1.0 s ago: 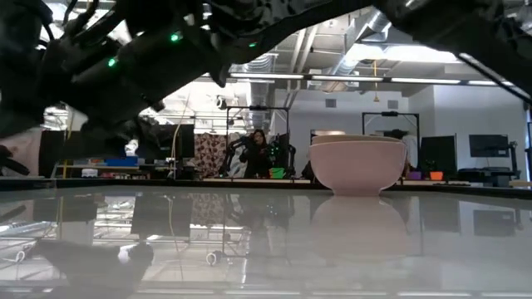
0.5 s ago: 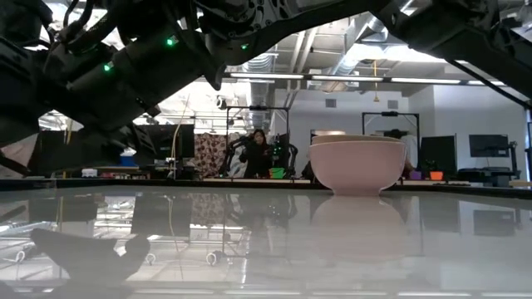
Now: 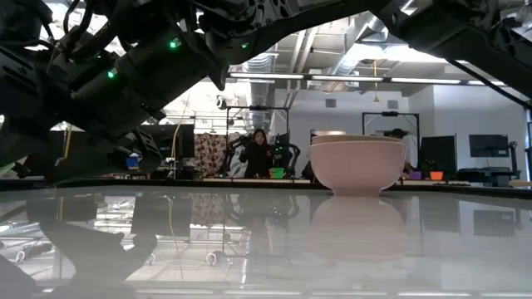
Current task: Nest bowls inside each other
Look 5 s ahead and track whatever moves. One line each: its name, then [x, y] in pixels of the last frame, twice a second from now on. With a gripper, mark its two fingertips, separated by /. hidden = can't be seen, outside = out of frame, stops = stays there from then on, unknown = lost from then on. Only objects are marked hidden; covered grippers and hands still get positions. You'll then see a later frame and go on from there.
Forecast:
green plastic bowl: [2, 170] [21, 156] [54, 168] [88, 180] [200, 155] [310, 58] [340, 93] [362, 129] [359, 142] [360, 140] [363, 146]
robot's right gripper: outside/[51, 173] [29, 162]/[82, 174] [78, 172]/[121, 179] [123, 197]/[132, 197] [223, 160]/[224, 160] [321, 69]/[321, 69] [365, 100]/[365, 100] [369, 140]/[369, 140] [362, 157]/[362, 157] [360, 157]/[365, 158] [363, 143]/[373, 145]

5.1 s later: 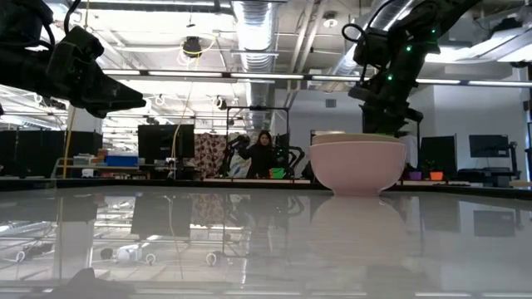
robot's right gripper: [363, 143]/[375, 146] [348, 116]/[361, 120] [300, 24]/[303, 38] [329, 28]/[328, 31] [374, 77]/[374, 78] [402, 84]/[402, 84] [414, 102]/[413, 102] stops

